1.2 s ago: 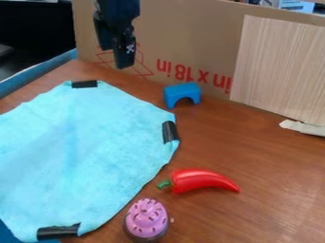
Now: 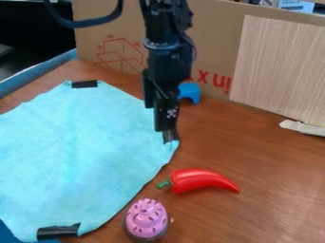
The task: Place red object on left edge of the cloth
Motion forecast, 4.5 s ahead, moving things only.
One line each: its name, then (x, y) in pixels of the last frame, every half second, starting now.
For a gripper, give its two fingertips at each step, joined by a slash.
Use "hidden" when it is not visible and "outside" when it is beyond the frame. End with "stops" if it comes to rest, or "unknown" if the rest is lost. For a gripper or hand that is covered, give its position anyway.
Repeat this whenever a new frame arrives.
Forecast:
red toy chili pepper: (198, 181) (198, 181) (198, 181) (197, 182) (180, 156) (133, 103) (67, 103) (17, 105) (0, 116) (0, 123)
black robot gripper: (166, 130)/(154, 107) (182, 169)/(171, 142) (191, 189)/(182, 160) (193, 194)/(185, 170) (177, 167)/(167, 151) (133, 112)/(119, 102) (74, 110)/(52, 105) (31, 111)/(6, 110) (12, 123)/(0, 122) (9, 130)/(0, 130)

